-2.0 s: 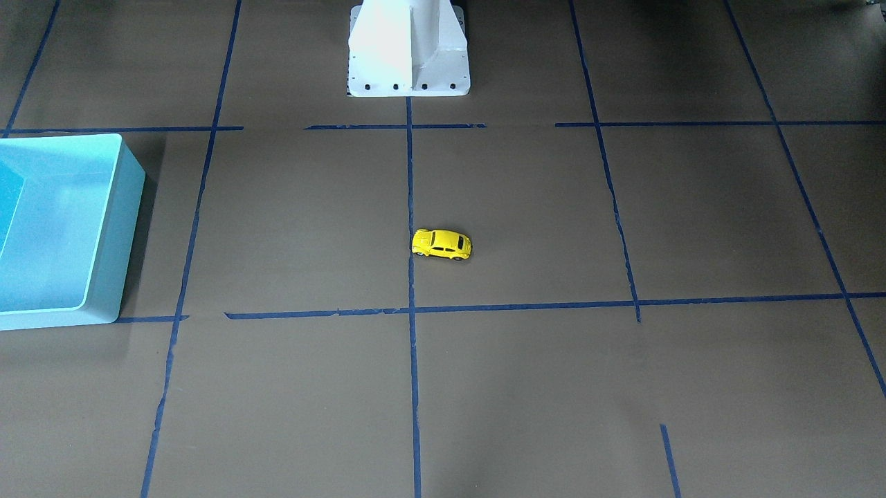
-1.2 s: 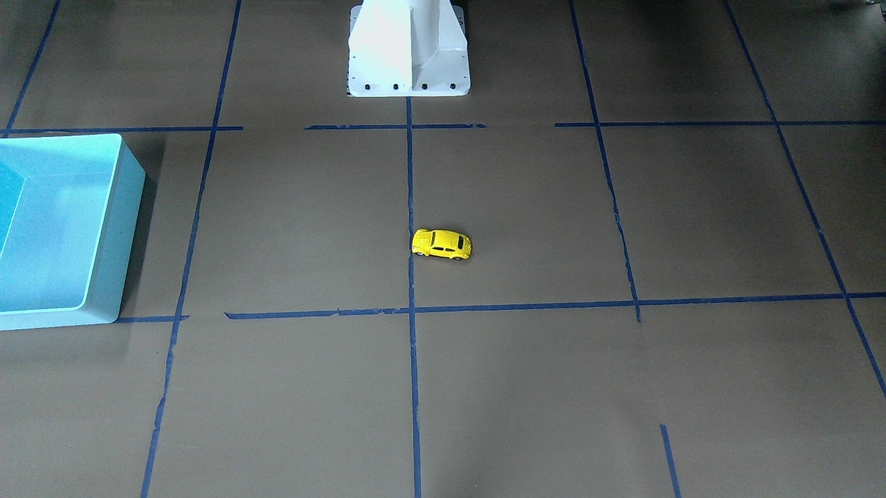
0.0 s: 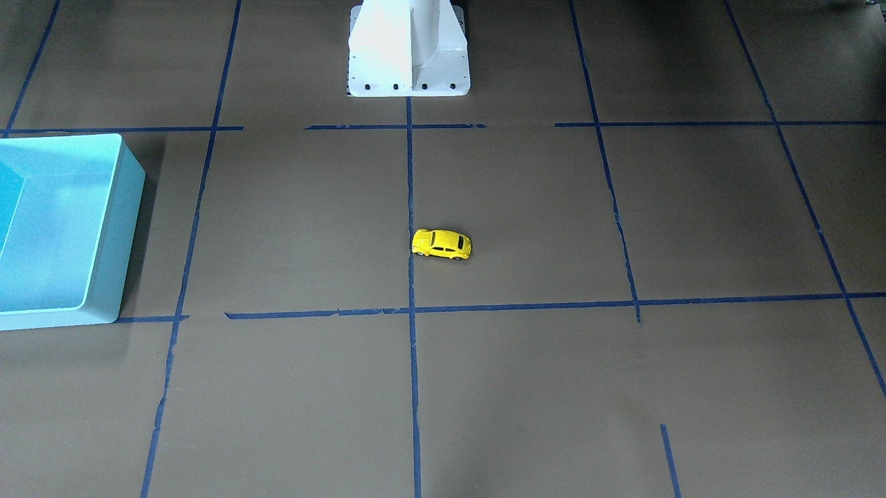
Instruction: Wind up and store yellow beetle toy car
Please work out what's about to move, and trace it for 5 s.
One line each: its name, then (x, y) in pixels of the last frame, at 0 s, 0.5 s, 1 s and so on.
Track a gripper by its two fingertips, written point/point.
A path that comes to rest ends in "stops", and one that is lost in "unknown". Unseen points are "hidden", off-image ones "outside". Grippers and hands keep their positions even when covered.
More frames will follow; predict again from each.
robot's left gripper: outside outside outside/(880, 177) (845, 229)/(785, 200) (741, 241)/(698, 200) (599, 224)/(585, 179) (535, 238)/(533, 191) (486, 263)/(484, 215) (455, 258)/(455, 211) (441, 259)/(442, 214) (434, 263)/(435, 218)

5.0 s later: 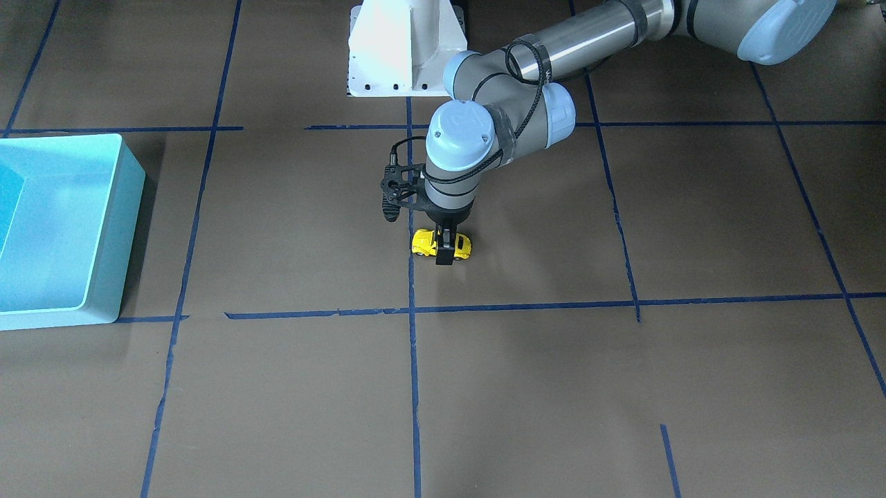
yellow beetle toy car: (442, 243) (442, 243) (442, 243) (442, 243) (443, 246) (444, 250) (443, 253) (442, 256) (452, 253) (464, 252) (478, 253)
robot's left gripper: (434, 263)/(435, 218) (433, 265)/(434, 221) (435, 270)/(436, 226) (435, 267)/(436, 233) (436, 264)/(436, 243) (438, 269)/(439, 248) (435, 273)/(436, 252) (438, 272)/(438, 251) (447, 269)/(447, 248) (458, 270)/(458, 249) (475, 269)/(474, 248)

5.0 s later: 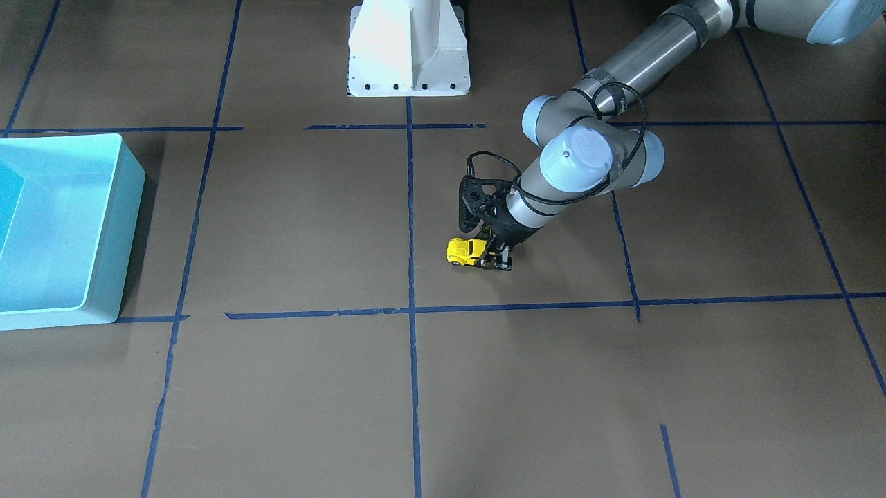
yellow beetle toy car: (478, 253) (467, 248) (456, 243) (409, 238) (289, 234) (170, 230) stops
robot's left gripper: (475, 269)/(474, 248) (507, 263)/(506, 241) (525, 261)/(523, 224) (529, 263)/(525, 220) (550, 259)/(541, 213) (614, 245)/(591, 196) (723, 236)/(680, 191) (842, 233)/(783, 204) outside/(867, 208) outside outside
robot's right gripper: outside outside outside outside outside outside outside outside outside outside (81, 166)/(14, 203)

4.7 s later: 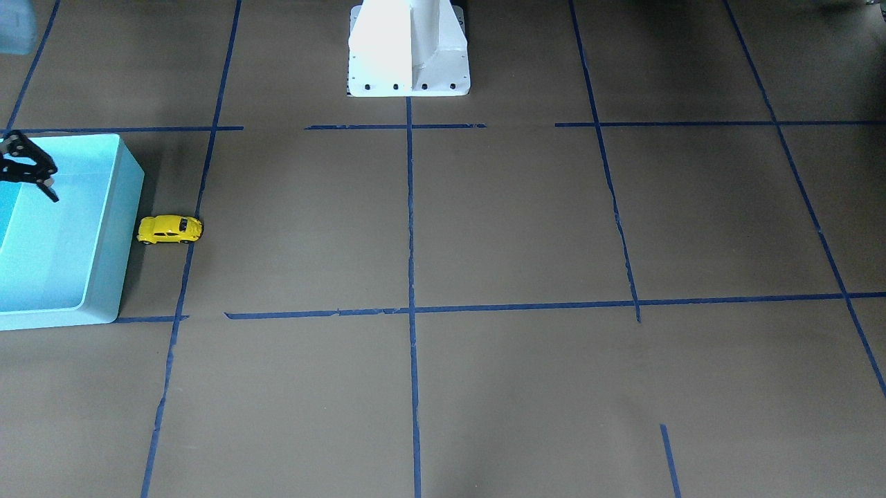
robot's right gripper: (19, 199)/outside (103, 143)/(42, 183) (122, 107)/(70, 148) (101, 119)/(75, 171) (114, 146)/(102, 195) (122, 181)/(113, 226) (133, 206)/(125, 250) (135, 216)/(127, 260) (140, 225)/(134, 269) (141, 232)/(136, 265) (142, 238)/(137, 260)

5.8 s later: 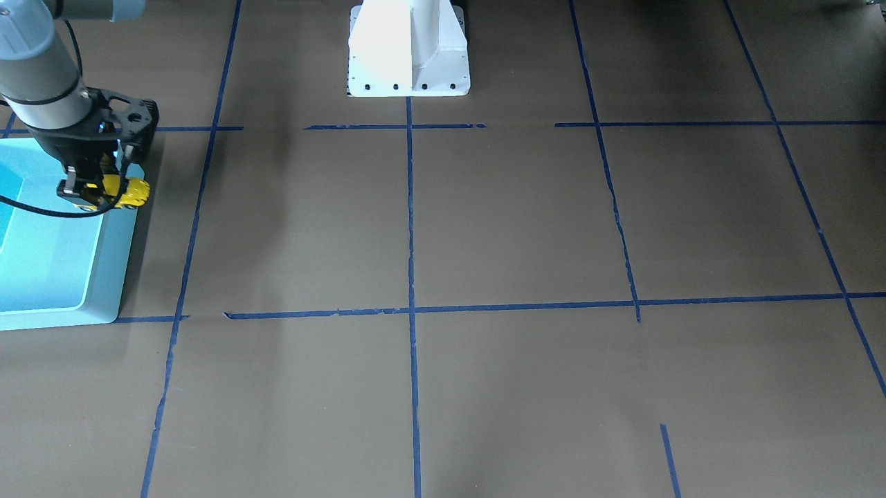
yellow beetle toy car: (115, 192) (86, 197) (57, 202) (49, 209) (52, 217) stops
robot's right gripper: (76, 183)/(67, 208) (23, 177)/(16, 200) (7, 196)/(0, 218) (1, 208)/outside (3, 198)/outside outside outside outside outside outside outside

